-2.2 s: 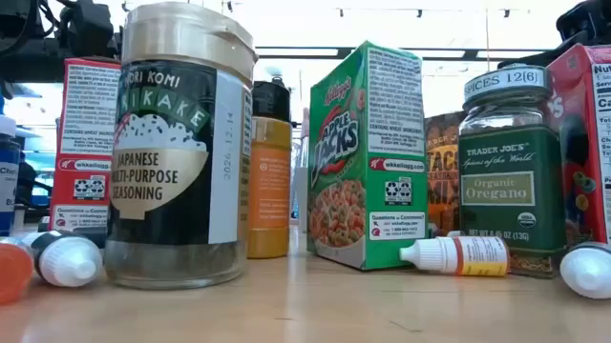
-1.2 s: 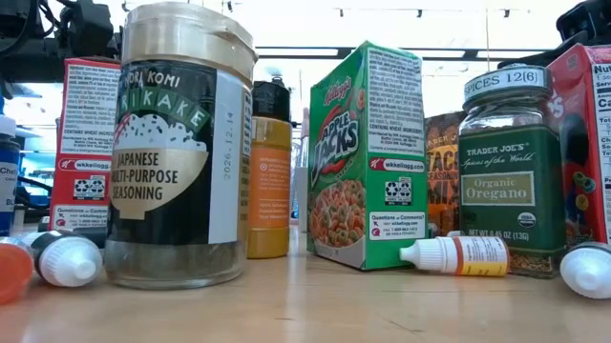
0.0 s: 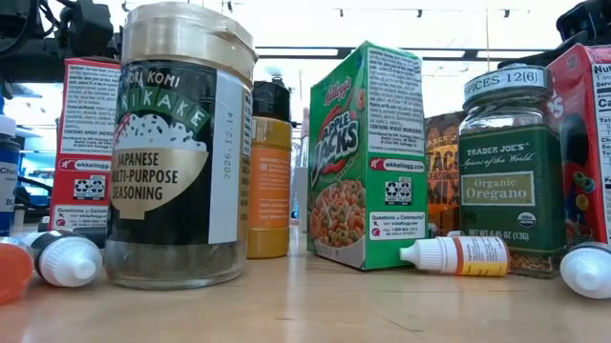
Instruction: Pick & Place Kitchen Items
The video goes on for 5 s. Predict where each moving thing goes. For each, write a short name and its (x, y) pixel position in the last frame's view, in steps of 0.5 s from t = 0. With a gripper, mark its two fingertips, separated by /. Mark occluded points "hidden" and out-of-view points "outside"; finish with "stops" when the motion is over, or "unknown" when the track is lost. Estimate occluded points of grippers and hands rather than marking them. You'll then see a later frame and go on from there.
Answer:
robot's left gripper: (175, 60)/(178, 72) (175, 60)/(178, 72) (175, 60)/(178, 72) (175, 60)/(178, 72) (175, 60)/(178, 72) (175, 60)/(178, 72) (175, 60)/(178, 72) (175, 59)/(178, 72) (175, 47)/(179, 60) (160, 9)/(167, 16) (161, 15)/(168, 25)
robot's right gripper: (496, 71)/(485, 79) (497, 71)/(485, 79) (496, 71)/(485, 79) (496, 71)/(485, 79) (496, 71)/(485, 79) (497, 71)/(485, 79) (496, 71)/(485, 79) (497, 71)/(485, 79) (496, 71)/(485, 79) (496, 71)/(485, 79) (508, 48)/(491, 62)

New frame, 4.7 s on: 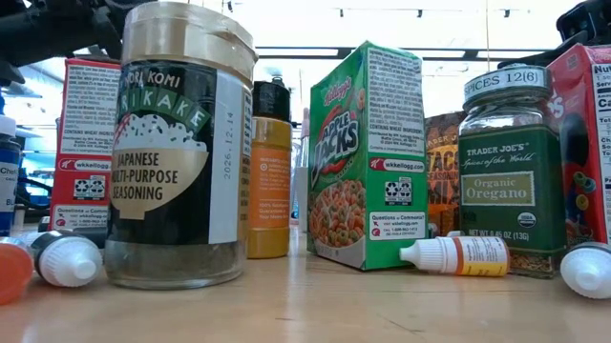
robot's left gripper: (160, 0)/(165, 7) (161, 11)/(167, 20) (161, 5)/outside (161, 7)/(163, 2) outside (219, 26)/(223, 23) (233, 12)/(236, 8) (244, 8)/(241, 0) (245, 10)/(242, 0) (239, 4)/outside (241, 14)/(238, 3)
robot's right gripper: (497, 71)/(485, 79) (528, 26)/(505, 46) (486, 42)/(481, 53) (489, 30)/(492, 31) outside outside (369, 25)/(374, 30) (346, 34)/(343, 42) (338, 29)/(336, 42) (334, 71)/(325, 92) (342, 103)/(326, 120)

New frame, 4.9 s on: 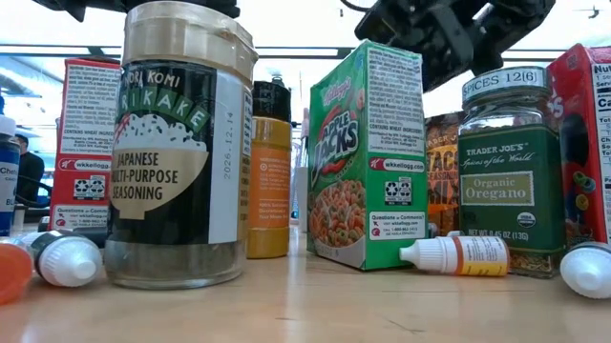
robot's right gripper: (338, 105)/(324, 119) (333, 114)/(316, 132) (326, 125)/(318, 133) (323, 114)/(319, 118) (353, 37)/(350, 40) (414, 73)/(414, 74) (443, 112)/(444, 113) (448, 152)/(450, 153) (442, 154)/(445, 154) (441, 153)/(445, 154) (427, 96)/(423, 104)

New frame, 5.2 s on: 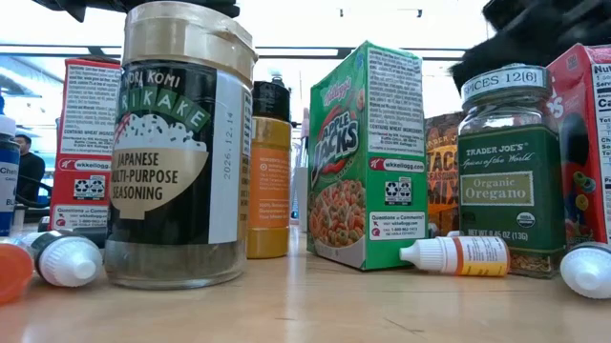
glass oregano jar: (511, 172) (511, 172) (511, 172) (511, 172) (511, 172) (497, 172) (461, 171) (449, 170) stops
red Froot Loops cereal box: (584, 154) (584, 154) (584, 154) (584, 154) (584, 154) (572, 157) (542, 164) (536, 166) (540, 165) stops
pink bottle with white cap: hidden hidden hidden hidden hidden hidden (528, 100) (499, 124) (491, 133) hidden hidden
robot's left gripper: (241, 13)/(238, 2) (241, 13)/(238, 2) (241, 15)/(238, 3) (242, 8)/outside (242, 3)/outside (242, 3)/outside outside outside outside (243, 1)/outside (242, 5)/outside
robot's right gripper: (480, 46)/(458, 64) outside outside outside outside outside outside (463, 56)/(463, 57) (482, 81)/(485, 82) (482, 109)/(485, 110) (483, 106)/(486, 107)

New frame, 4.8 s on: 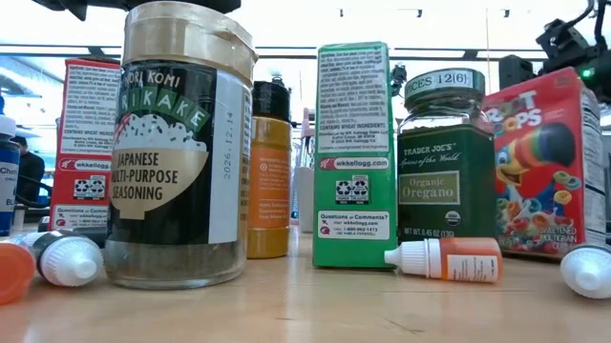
robot's right gripper: (483, 108)/(486, 109) (483, 121)/(486, 122) (477, 160)/(480, 161) (474, 162)/(481, 163) (457, 114)/(471, 115) (438, 21)/(451, 28) outside outside/(382, 2) (383, 10)/(381, 26) (384, 25)/(382, 39) (386, 36)/(383, 50)

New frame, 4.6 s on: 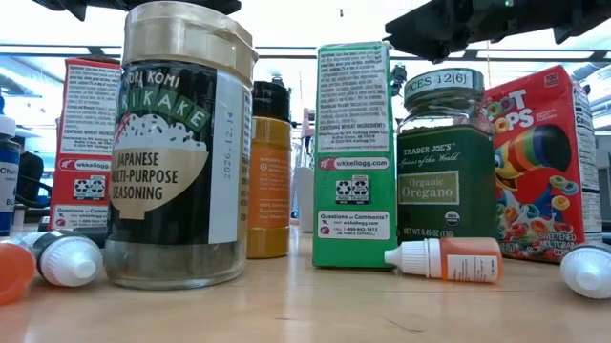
robot's left gripper: (242, 7)/outside (242, 7)/outside (242, 7)/outside (242, 7)/outside (242, 7)/outside (236, 11)/outside (182, 0)/outside outside (59, 28)/outside (64, 72)/(37, 50) (18, 115)/outside
robot's right gripper: (385, 30)/(382, 43) (386, 35)/(383, 49) (385, 23)/(382, 37) (390, 14)/(382, 34) (390, 15)/(382, 36) (388, 8)/(381, 22) outside stops

